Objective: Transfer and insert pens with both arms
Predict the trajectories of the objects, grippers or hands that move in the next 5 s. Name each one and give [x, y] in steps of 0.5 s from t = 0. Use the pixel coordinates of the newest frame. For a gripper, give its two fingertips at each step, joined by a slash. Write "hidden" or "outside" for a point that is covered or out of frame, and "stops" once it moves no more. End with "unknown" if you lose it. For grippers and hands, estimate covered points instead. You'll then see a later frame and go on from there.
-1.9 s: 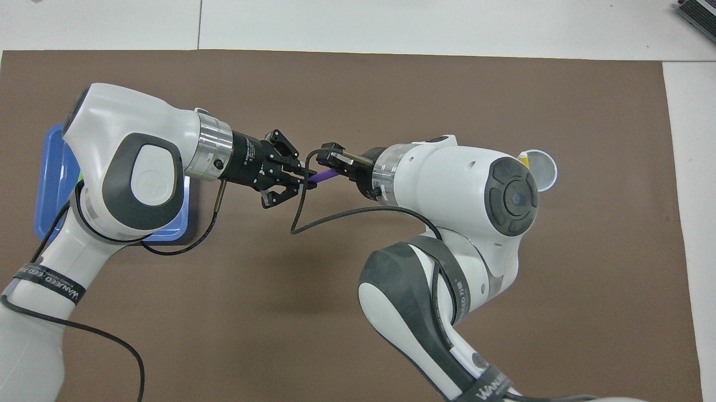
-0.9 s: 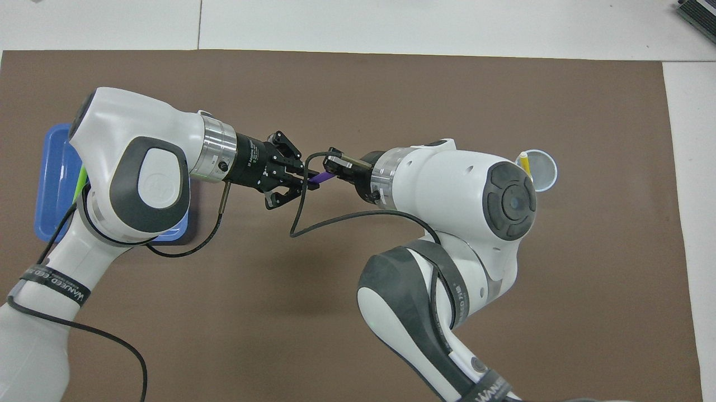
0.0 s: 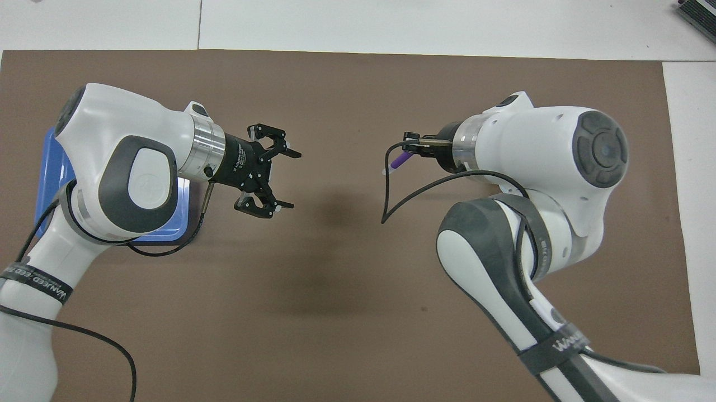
purple pen: [402, 160] [486, 166] [538, 167] [534, 171] [524, 169] stops
robot's left gripper: [297, 156]/[291, 202] [265, 175]/[242, 214] [223, 175]/[187, 201] [193, 175]/[151, 189] [148, 158]/[102, 158] [124, 142]/[79, 137] [113, 149]/[72, 147] [107, 152]/[68, 151] [97, 156]/[59, 153] [106, 165]/[72, 162] [104, 167]/[72, 164]
robot's right gripper: [416, 149]/[407, 147] [498, 149]/[489, 151] [555, 148]/[545, 151] [555, 154]/[546, 156] [565, 153]/[533, 162] [570, 141]/[522, 158] [590, 164]/[540, 178] [619, 179]/[564, 188] stops

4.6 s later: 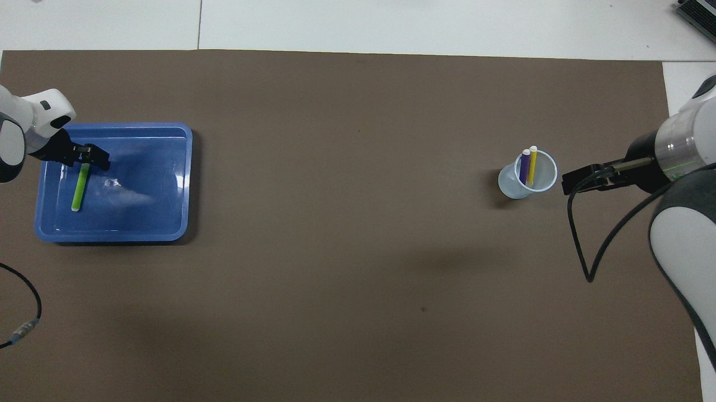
green pen: [81, 183] [81, 183] [81, 183] [81, 183] [82, 183] [84, 184] [88, 188] [92, 191] [126, 190] [166, 186] [201, 177]
robot's left gripper: [105, 165]/[71, 162] [103, 167]/[71, 164] [96, 168]/[69, 166] [96, 168]/[71, 166] [93, 168]/[76, 167] [88, 168]/[81, 168] [95, 173]/[88, 173] [94, 174]/[88, 174] [118, 178]/[112, 181] [161, 173]/[156, 178] [196, 166]/[191, 172]
robot's right gripper: [623, 180]/[568, 188] [623, 180]/[568, 188] [623, 180]/[568, 188] [623, 180]/[568, 188] [627, 180]/[571, 188] [626, 180]/[571, 188] [627, 180]/[572, 188] [627, 180]/[572, 188] [604, 187]/[551, 195] [551, 190]/[502, 182] [485, 186]/[442, 169]

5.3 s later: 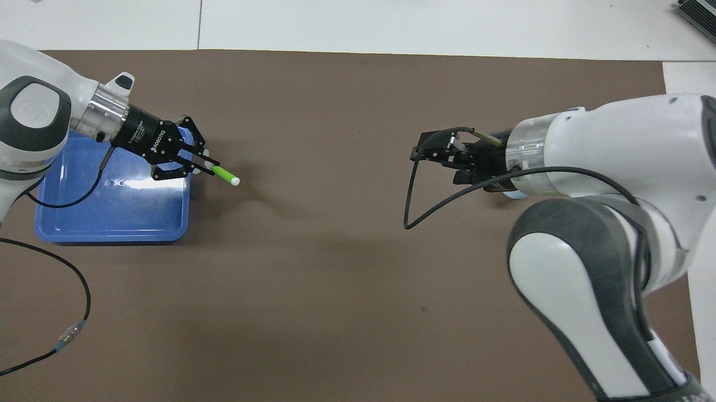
green pen: [219, 172] [261, 168] [296, 164] [313, 163] [325, 162] [328, 161] [329, 159] [386, 159] [472, 161] [547, 165] [560, 169]
robot's left gripper: [217, 164]/[213, 171] [256, 163]/[254, 170] [289, 159]/[287, 167] [314, 157]/[313, 165] [323, 156]/[321, 164] [323, 155]/[321, 163] [323, 149]/[321, 165] [315, 131]/[307, 176] [286, 145]/[265, 186] [251, 151]/[214, 176] [215, 145]/[172, 149]
robot's right gripper: [452, 177]/[413, 155] [396, 168]/[359, 148] [372, 166]/[340, 153] [358, 161]/[333, 152] [360, 157]/[335, 148] [351, 153]/[343, 150] [354, 152]/[346, 150] [401, 150]/[393, 149] [485, 149]/[475, 151] [579, 144]/[570, 148] [575, 151]/[567, 156]

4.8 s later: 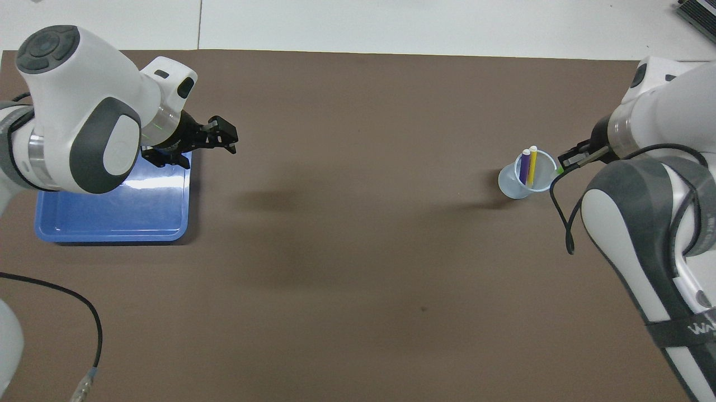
green pen: [563, 169] [556, 169] [549, 169] [545, 170] [541, 171] [524, 170] stops
robot's left gripper: [232, 149]/[190, 163] [198, 143]/[155, 132] [170, 140]/[122, 126] [106, 142]/[45, 129] [75, 148]/[10, 139] stops
robot's right gripper: [578, 153]/[569, 157] [571, 149]/[563, 153] [562, 152]/[554, 156] [558, 157]/[550, 161] [564, 156]/[550, 162] [586, 148]/[542, 168] [589, 144]/[544, 164] [593, 140]/[546, 157] [609, 148]/[557, 155] [620, 160]/[565, 162] [633, 170]/[574, 173]

